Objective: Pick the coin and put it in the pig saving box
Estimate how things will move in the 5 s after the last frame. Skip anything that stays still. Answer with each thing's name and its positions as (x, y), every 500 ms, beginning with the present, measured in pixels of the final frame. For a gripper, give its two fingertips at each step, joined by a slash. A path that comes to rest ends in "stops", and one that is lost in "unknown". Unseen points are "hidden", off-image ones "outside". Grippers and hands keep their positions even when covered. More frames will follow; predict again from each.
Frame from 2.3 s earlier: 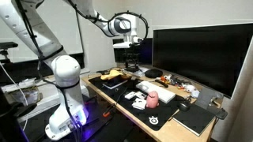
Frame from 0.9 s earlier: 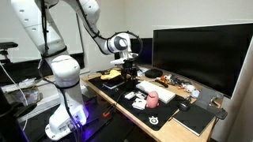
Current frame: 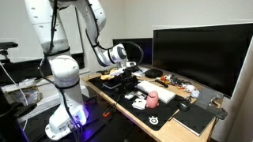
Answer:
gripper: (136, 91)/(128, 91) (136, 92)/(128, 93) (137, 92)/(129, 93) (138, 94)/(130, 95) (137, 96)/(129, 98) (136, 99)/(129, 101) (136, 99)/(129, 101) (137, 100)/(130, 102) (137, 100)/(131, 102) stops

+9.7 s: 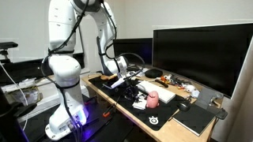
small coin: (138, 101) (138, 102) (138, 102) (137, 100) (137, 98) (142, 97) (144, 98) (147, 99) (149, 100) stops
gripper: (138, 101)/(134, 102) (136, 102)/(135, 103) (136, 102)/(136, 102) (135, 101)/(135, 101) (136, 99)/(136, 99) (141, 96)/(141, 96) (144, 96)/(144, 96) (147, 98)/(147, 98) (148, 101)/(147, 101) (146, 99)/(146, 100) (146, 99)/(145, 99)

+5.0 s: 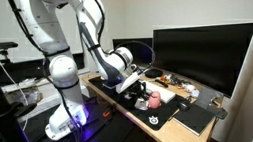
gripper: (146, 99)/(145, 99) (145, 95)/(145, 95) (145, 93)/(145, 93) (145, 89)/(145, 90) (145, 90)/(145, 90) (147, 91)/(147, 91) (149, 94)/(149, 94) (150, 95)/(149, 95) (149, 95)/(149, 95) (151, 96)/(150, 96) (151, 96)/(151, 97)

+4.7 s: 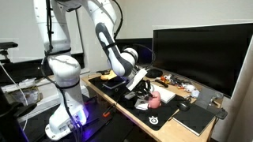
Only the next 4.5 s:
gripper: (151, 96)/(151, 96) (151, 97)/(151, 97) (151, 96)/(151, 96) (151, 96)/(150, 96) (151, 96)/(151, 97) (151, 96)/(151, 97) (153, 95)/(149, 98) (154, 90)/(146, 99) (150, 84)/(142, 94) (149, 83)/(140, 93)

